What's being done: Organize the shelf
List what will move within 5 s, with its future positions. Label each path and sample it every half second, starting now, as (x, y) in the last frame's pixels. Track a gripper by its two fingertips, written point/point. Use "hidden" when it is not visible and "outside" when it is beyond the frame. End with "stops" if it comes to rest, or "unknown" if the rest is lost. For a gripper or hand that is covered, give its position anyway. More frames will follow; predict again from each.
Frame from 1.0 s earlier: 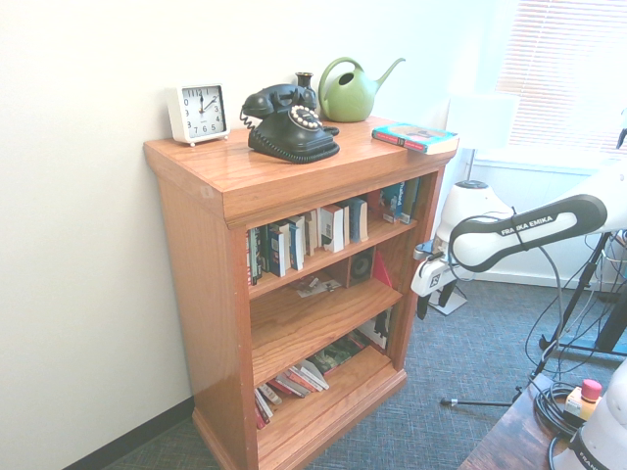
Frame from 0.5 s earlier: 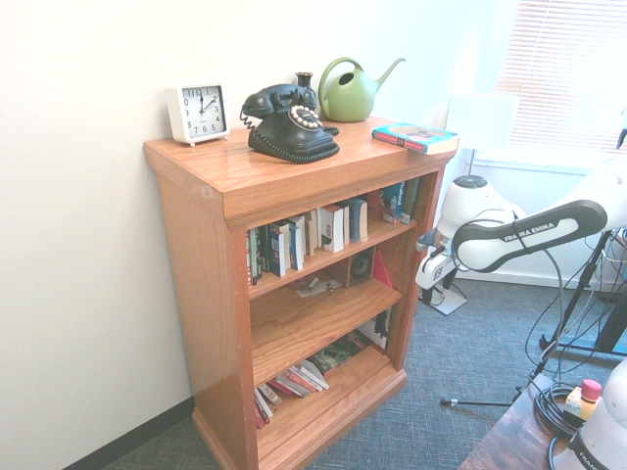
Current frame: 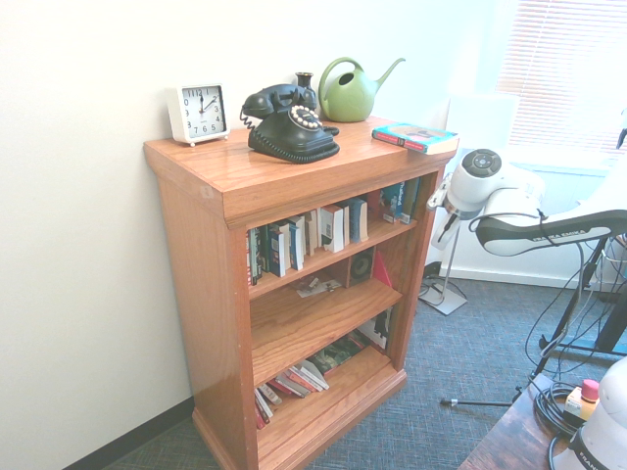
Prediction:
teal and red book: (415, 138) (415, 138) (415, 138) (415, 138) (415, 138) (415, 138) (416, 134) (416, 129) (424, 132) (444, 145) (464, 158)
robot gripper: (437, 244)/(454, 226) (442, 198)/(454, 174) (441, 175)/(449, 150) (434, 164)/(441, 139) (423, 156)/(430, 131) (424, 150)/(428, 136) (423, 144)/(427, 132) (423, 138)/(427, 128) (430, 139)/(434, 131) (449, 152)/(454, 144) (468, 165)/(474, 157)

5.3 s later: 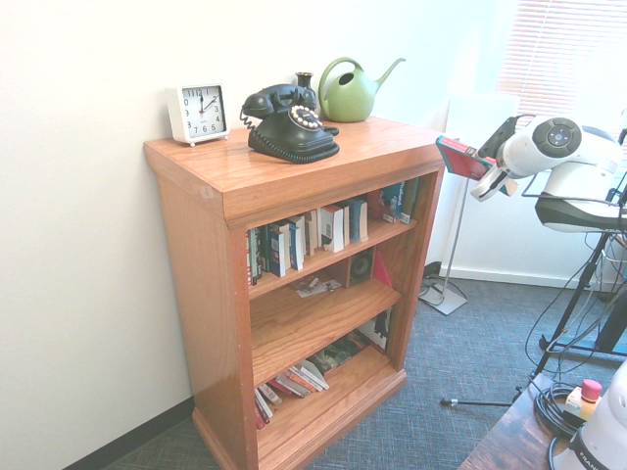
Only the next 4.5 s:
teal and red book: (476, 166) (460, 195) (444, 220) (425, 227) (407, 227) (391, 227) (380, 224) (372, 221) stops
robot gripper: (480, 172)/(486, 164) (465, 201)/(471, 193) (449, 225)/(455, 218) (427, 231)/(434, 225) (409, 231)/(416, 225) (392, 229)/(399, 224) (379, 226)/(386, 221) (370, 222)/(377, 217) (362, 221)/(377, 212) (360, 222)/(381, 211)

